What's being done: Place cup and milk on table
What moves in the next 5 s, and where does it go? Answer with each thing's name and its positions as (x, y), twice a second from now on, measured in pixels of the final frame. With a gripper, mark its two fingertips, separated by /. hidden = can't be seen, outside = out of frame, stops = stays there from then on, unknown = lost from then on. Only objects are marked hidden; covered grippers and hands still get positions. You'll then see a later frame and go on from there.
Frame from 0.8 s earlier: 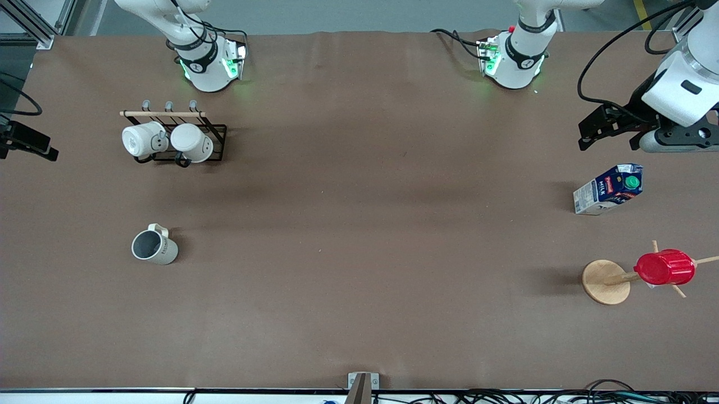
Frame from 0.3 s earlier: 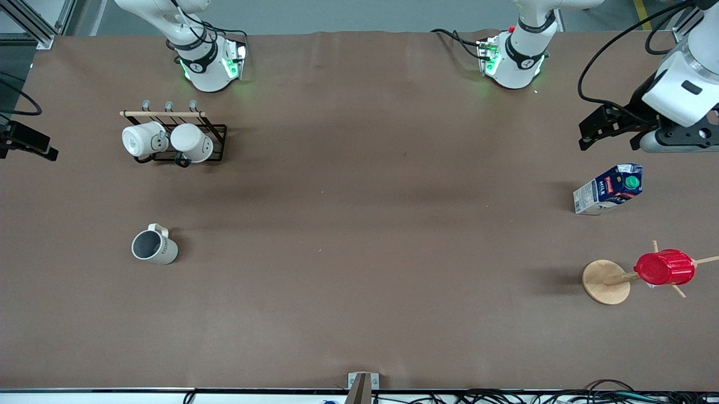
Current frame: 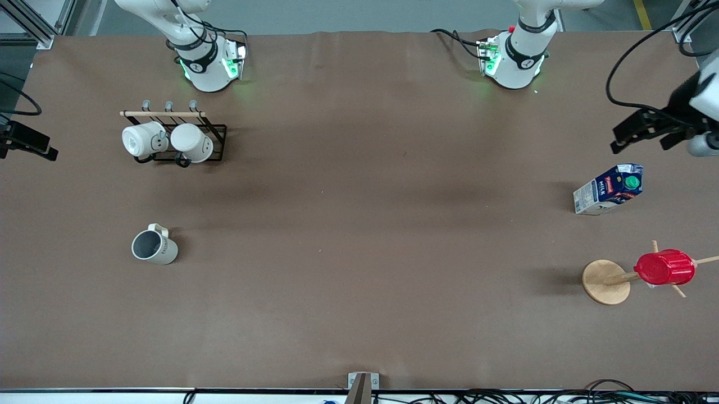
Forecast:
grey mug: (154, 245) (154, 245) (154, 245) (154, 245) (159, 243) (179, 237) (233, 225) (306, 213) (338, 210) (350, 209) (358, 209)
blue and white milk carton: (608, 190) (608, 190) (608, 190) (608, 190) (607, 191) (602, 196) (558, 202) (484, 205) (445, 203) (423, 200) (409, 198)
robot's left gripper: (613, 150)/(659, 147) (662, 170)/(706, 166) (637, 188)/(674, 183) (612, 191)/(645, 186) (608, 189)/(637, 185) (618, 190)/(632, 188) (577, 200)/(593, 198) (491, 204)/(506, 203) (445, 194)/(460, 194) (415, 194)/(429, 194) (401, 195)/(419, 195)
robot's right gripper: (8, 154)/(55, 156) (39, 189)/(81, 189) (98, 230)/(133, 229) (118, 248)/(149, 247) (134, 251)/(145, 251) (147, 245)/(148, 245) (220, 231)/(222, 230) (294, 214)/(295, 214) (336, 211)/(337, 211) (342, 213)/(349, 213) (304, 213)/(335, 213)

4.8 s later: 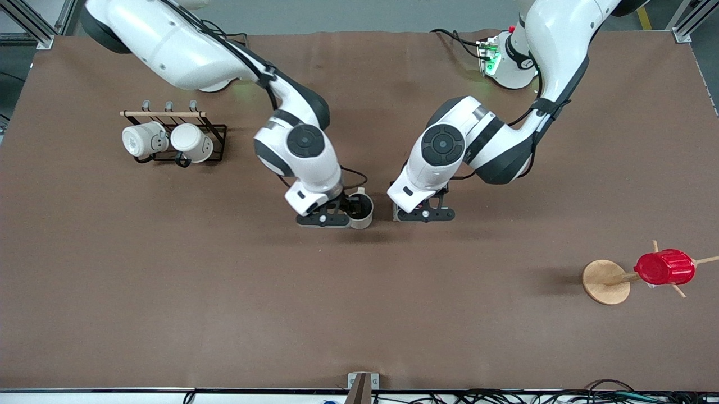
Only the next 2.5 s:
robot's left gripper: (407, 195)/(420, 195) (394, 194)/(428, 194) (447, 191)/(487, 186) (530, 164)/(573, 160) (580, 142)/(626, 140) (610, 132)/(657, 131)
robot's right gripper: (327, 214)/(350, 214) (238, 218)/(277, 223) (83, 204)/(124, 218) (1, 160)/(48, 168) (5, 158)/(51, 164) (9, 157)/(56, 162)

